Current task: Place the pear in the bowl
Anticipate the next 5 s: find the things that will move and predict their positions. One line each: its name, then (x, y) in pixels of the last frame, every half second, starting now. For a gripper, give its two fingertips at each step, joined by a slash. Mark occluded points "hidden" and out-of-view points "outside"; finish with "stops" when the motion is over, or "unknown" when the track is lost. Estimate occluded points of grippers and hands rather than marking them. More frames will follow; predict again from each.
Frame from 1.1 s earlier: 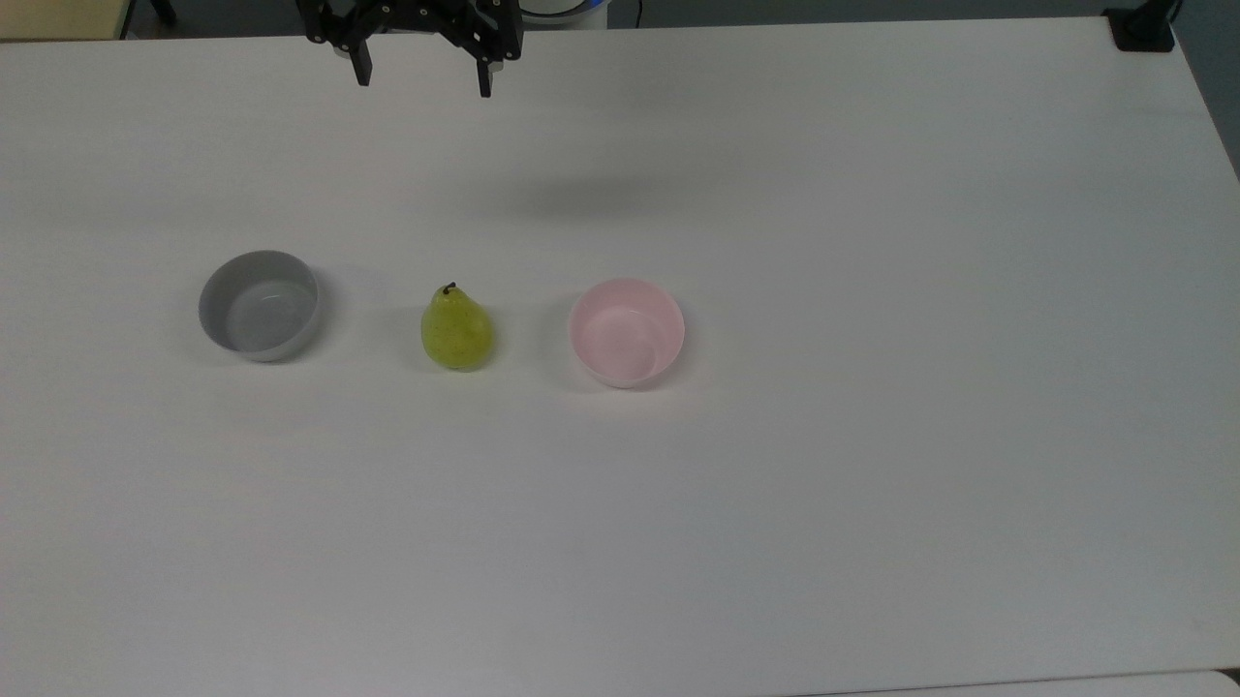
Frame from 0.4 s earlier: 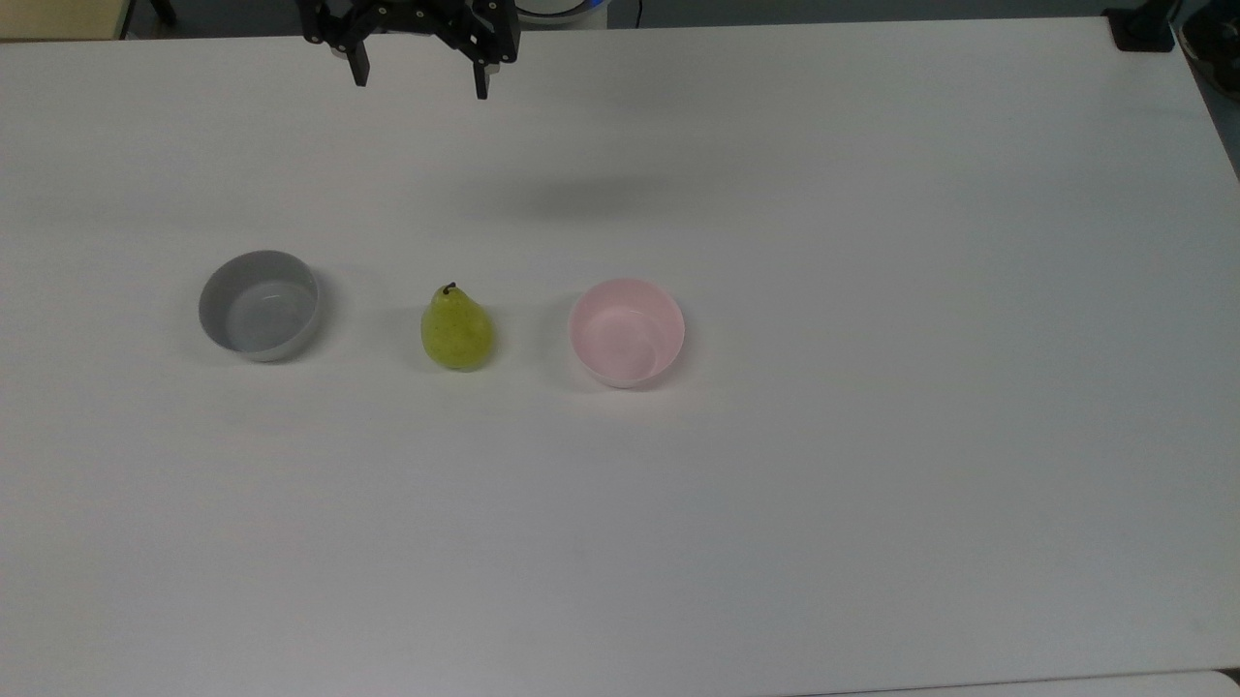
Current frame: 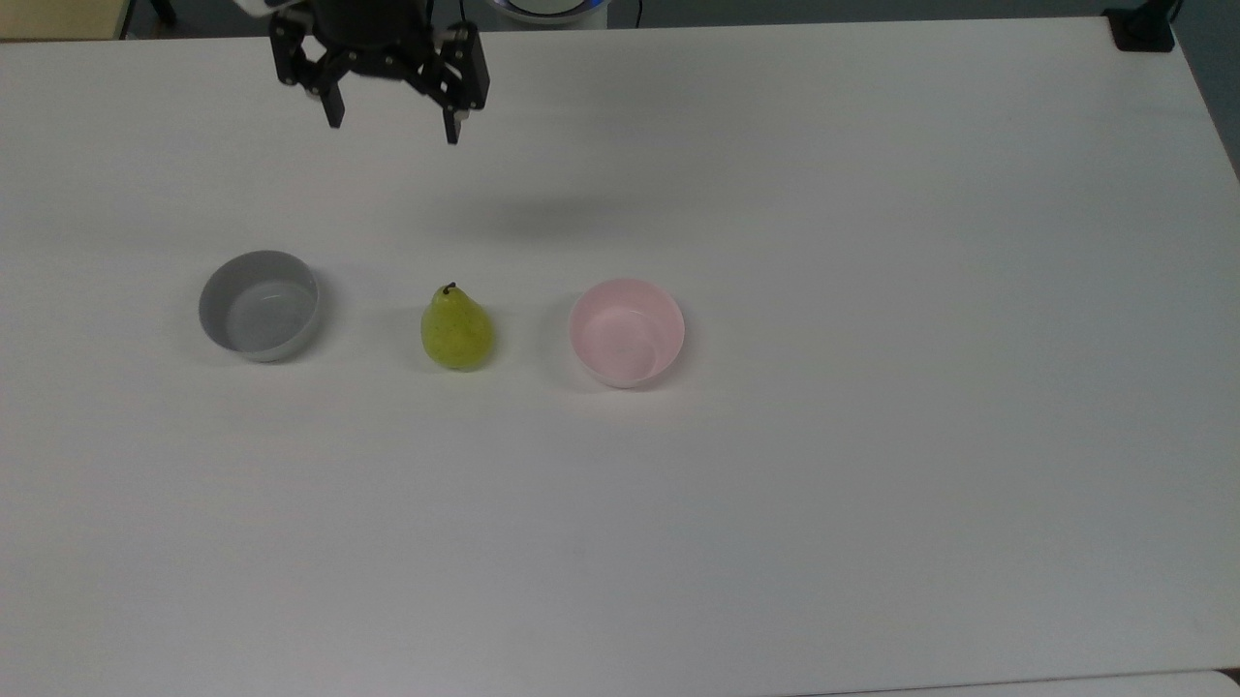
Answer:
green pear: (457, 329) (457, 329) (457, 329) (457, 329) (456, 329) (448, 314) (464, 258) (578, 262) (630, 301) (628, 325) (624, 342)
gripper: (343, 120)/(448, 133) (357, 220)/(453, 227) (383, 295)/(471, 299) (405, 313)/(489, 315) (420, 323)/(485, 324) (415, 314)/(478, 315) (406, 244)/(475, 246) (534, 249)/(602, 247) (598, 298)/(662, 296) (597, 314)/(659, 311) (585, 324)/(671, 320)

